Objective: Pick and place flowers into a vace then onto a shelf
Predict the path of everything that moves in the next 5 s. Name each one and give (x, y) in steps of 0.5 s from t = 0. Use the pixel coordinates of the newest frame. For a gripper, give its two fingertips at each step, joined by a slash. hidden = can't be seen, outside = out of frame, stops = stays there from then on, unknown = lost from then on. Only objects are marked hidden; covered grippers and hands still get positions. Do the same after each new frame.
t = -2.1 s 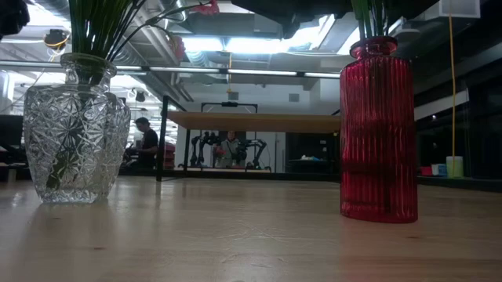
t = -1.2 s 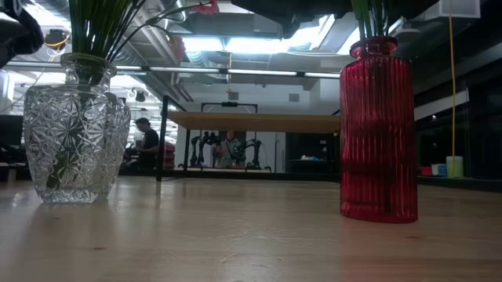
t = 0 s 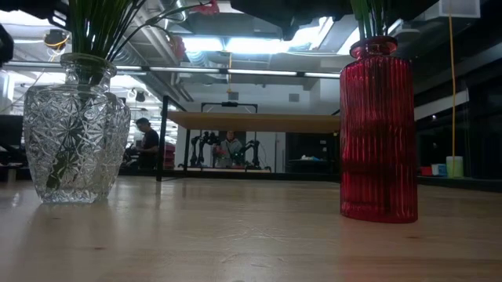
clear cut-glass vase: (77, 129) (77, 129) (77, 129) (77, 129) (77, 129) (77, 129) (81, 129) (86, 129) (90, 128) (96, 114) (128, 63)
yellow flower bouquet: (101, 59) (101, 59) (101, 59) (101, 59) (101, 59) (101, 59) (103, 57) (104, 56) (112, 55) (123, 47) (137, 21)
robot's left gripper: outside (75, 3)/outside (87, 11)/outside (87, 55)/(26, 32) (90, 74)/(35, 55) (99, 93)/(43, 75) (122, 104)/(76, 86) (135, 99)/(89, 78) (137, 101)/(110, 89) (140, 78)/(119, 68) (147, 21)/(133, 7)
robot's right gripper: (232, 3)/(232, 3) (233, 7)/(233, 7) (234, 4)/(234, 5) outside (239, 2)/(239, 2) (264, 1)/(264, 2) (265, 5)/(265, 5) (266, 11)/(266, 11) (267, 11)/(267, 12) (267, 13)/(267, 13) (279, 4)/(279, 4)

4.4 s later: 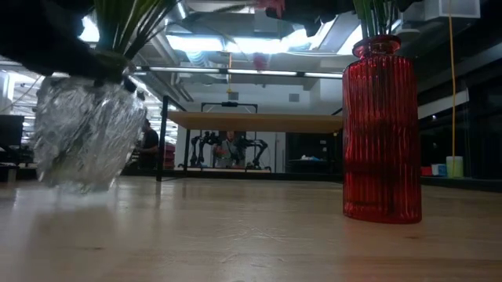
clear cut-glass vase: (90, 124) (122, 73) (158, 44) (196, 51) (215, 65) (220, 77) (226, 88) (227, 93) stops
yellow flower bouquet: (120, 52) (134, 26) (159, 10) (196, 12) (217, 22) (223, 34) (231, 45) (235, 50) stops
robot's left gripper: (137, 90)/(114, 80) (144, 30)/(128, 15) (174, 17)/(168, 7) (202, 28)/(204, 21) (217, 48)/(222, 44) (222, 66)/(227, 63) (230, 74)/(235, 69) (230, 78)/(235, 74) (229, 80)/(235, 75) (228, 80)/(234, 76) (222, 72)/(228, 67)
robot's right gripper: (267, 12)/(267, 12) (276, 3)/(276, 3) (285, 22)/(285, 22) (289, 38)/(289, 38) (289, 44)/(289, 44) (290, 48)/(290, 49) (291, 51)/(291, 51) (291, 51)/(291, 51) (291, 51)/(291, 51) (292, 55)/(292, 55) (292, 56)/(292, 56)

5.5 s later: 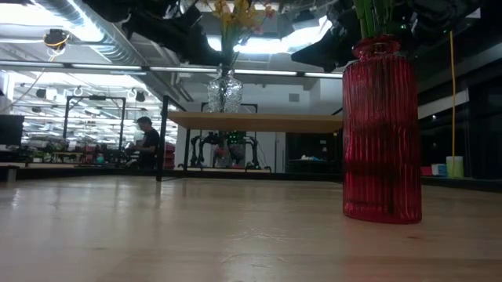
robot's left gripper: (219, 63)/(224, 61) (201, 37)/(202, 35) (201, 24)/(201, 24) (206, 11)/(206, 11) (207, 16)/(207, 16) (207, 18)/(207, 18) (207, 18)/(207, 18) (207, 19)/(207, 18) (205, 23)/(205, 23) stops
robot's right gripper: (292, 56)/(292, 56) (304, 45)/(304, 45) (350, 55)/(350, 55) (395, 56)/(395, 56) (424, 57)/(422, 57) (433, 36)/(416, 42) (435, 55)/(384, 72) (461, 49)/(389, 73) (445, 70)/(371, 99) (435, 68)/(356, 102) (420, 79)/(340, 113)

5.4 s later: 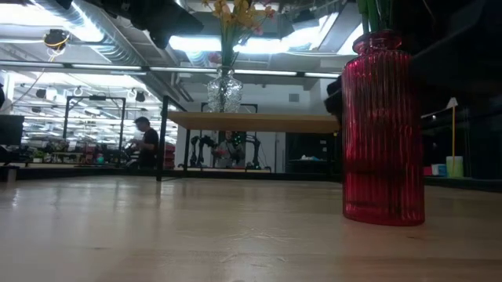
red ribbed glass vase: (382, 129) (388, 130) (390, 122) (371, 83) (337, 53) (325, 58) (313, 63) (303, 76) (302, 89) (304, 94) (305, 95)
pink and white flower bouquet: (378, 42) (379, 42) (380, 38) (370, 17) (342, 9) (328, 14) (314, 20) (302, 34) (299, 47) (301, 52) (301, 53)
robot's right gripper: (413, 67)/(332, 105) (395, 73)/(337, 101) (397, 78)/(342, 104) (373, 38)/(332, 61) (334, 15)/(312, 37) (292, 21)/(290, 35) (294, 44)/(299, 54) (286, 60)/(291, 68) (289, 79)/(295, 85) (291, 81)/(298, 87) (292, 82)/(299, 88)

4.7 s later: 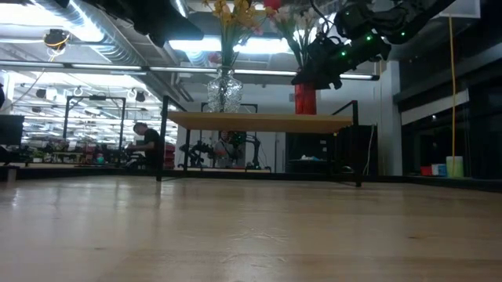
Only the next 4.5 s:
robot's left gripper: (203, 38)/(202, 37) (202, 38)/(202, 37) (202, 38)/(202, 38) (202, 38)/(202, 38) (202, 38)/(202, 38) (202, 31)/(202, 31) (184, 28)/(184, 28) (159, 39)/(159, 39) (146, 52)/(146, 52) (142, 55)/(142, 55)
robot's right gripper: (292, 81)/(299, 87) (292, 84)/(300, 89) (293, 85)/(300, 91) (293, 87)/(302, 94) (301, 71)/(310, 78) (324, 59)/(331, 65) (336, 58)/(336, 59) (331, 48)/(331, 48) (328, 50)/(328, 50) (361, 48)/(361, 49)

